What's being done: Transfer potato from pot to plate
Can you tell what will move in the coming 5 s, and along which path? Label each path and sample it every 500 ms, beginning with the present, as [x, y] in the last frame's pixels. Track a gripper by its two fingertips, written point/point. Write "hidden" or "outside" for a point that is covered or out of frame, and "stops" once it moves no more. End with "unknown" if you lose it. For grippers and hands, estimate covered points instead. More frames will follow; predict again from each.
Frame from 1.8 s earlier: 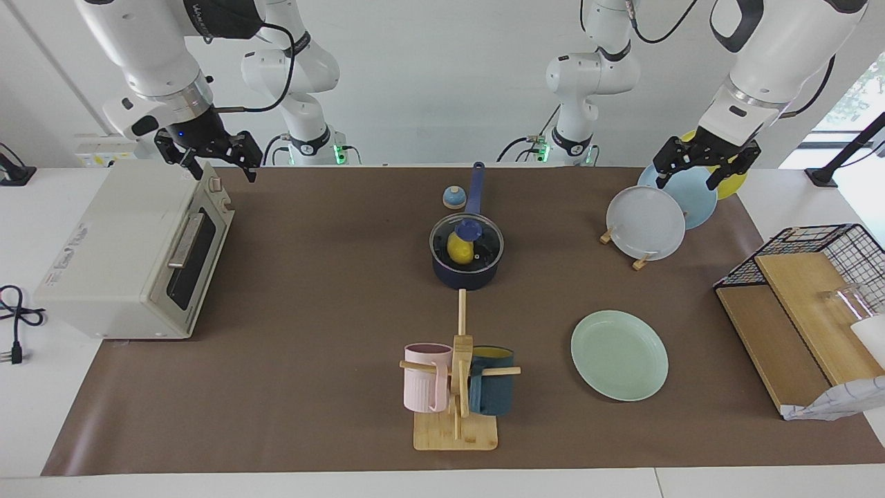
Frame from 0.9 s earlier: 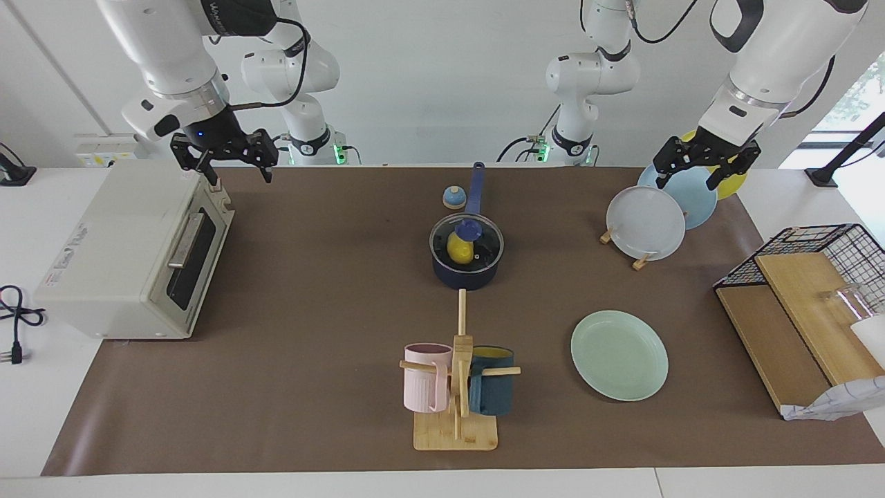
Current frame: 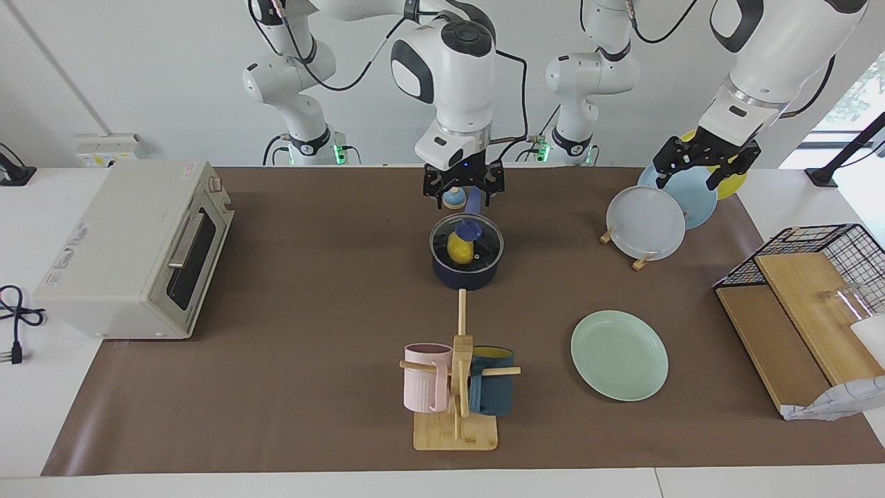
glass lid with blue knob: [466, 242] [466, 242] [466, 242] [466, 242] [466, 242] [466, 241] [438, 247] [371, 271] [318, 285] [291, 288] [295, 283]
robot's left gripper: [663, 185]/[710, 186] [663, 185]/[710, 186] [663, 185]/[710, 186] [663, 185]/[710, 186] [663, 185]/[710, 186] [663, 185]/[710, 186] [663, 185]/[709, 185] [613, 183]/[660, 186] [521, 188]/[564, 189] [458, 220]/[496, 218] [445, 244]/[480, 238]
robot's right gripper: [440, 207]/[483, 205] [450, 220]/[491, 217] [448, 233]/[487, 229] [448, 234]/[486, 229] [448, 237]/[484, 232] [454, 237]/[479, 233] [435, 233]/[463, 229] [357, 262]/[388, 257] [274, 285]/[304, 278] [275, 282]/[302, 275] [279, 277]/[305, 271]

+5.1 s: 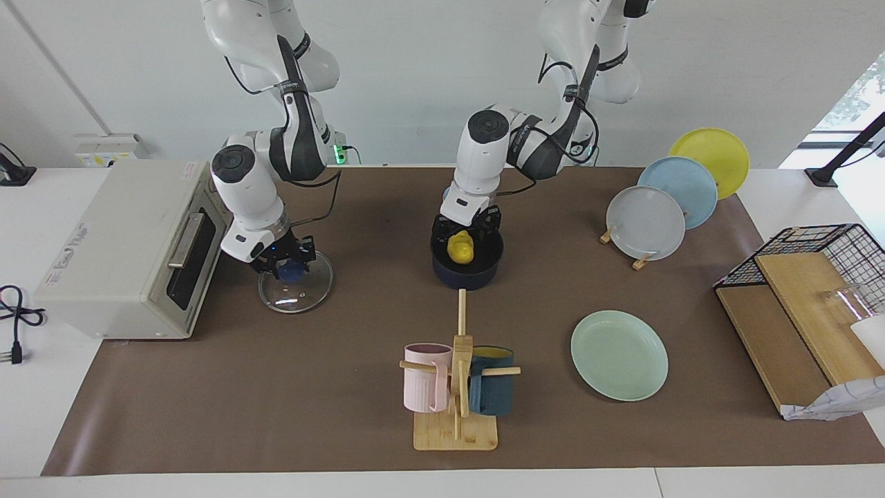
yellow potato: [460, 246] [460, 246] [462, 248] [462, 248] [464, 248] [467, 251] [487, 253] [539, 256] [616, 291] [632, 339] [622, 349]
robot's left gripper: [445, 246]/[479, 239] [446, 254]/[479, 246] [447, 253]/[480, 244] [445, 251]/[477, 242] [450, 252]/[473, 245] [452, 254]/[474, 247] [468, 257]/[492, 251] [522, 257]/[548, 251] [611, 288]/[636, 281] [624, 343]/[649, 336] [612, 348]/[636, 343]
robot's right gripper: [279, 277]/[305, 270] [264, 275]/[305, 265] [232, 225]/[281, 219] [209, 198]/[258, 194] [213, 190]/[262, 186] [197, 191]/[246, 189] [199, 191]/[248, 189] [196, 190]/[246, 188] stops

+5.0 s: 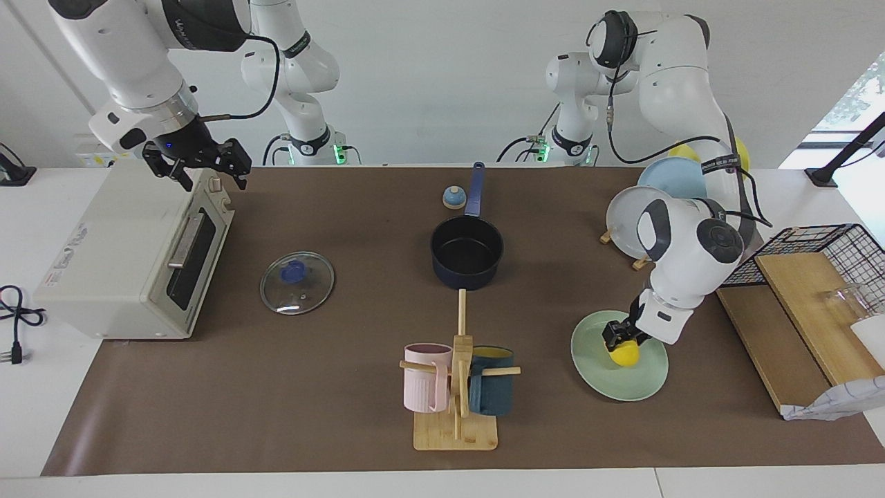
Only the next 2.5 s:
yellow potato: [622, 349] [619, 349] [592, 345] stops
robot's left gripper: [612, 348]/[636, 343] [608, 348]/[636, 342] [627, 331]/[665, 323] [676, 254]/[718, 246] [672, 196]/[717, 192] [652, 188]/[696, 186]

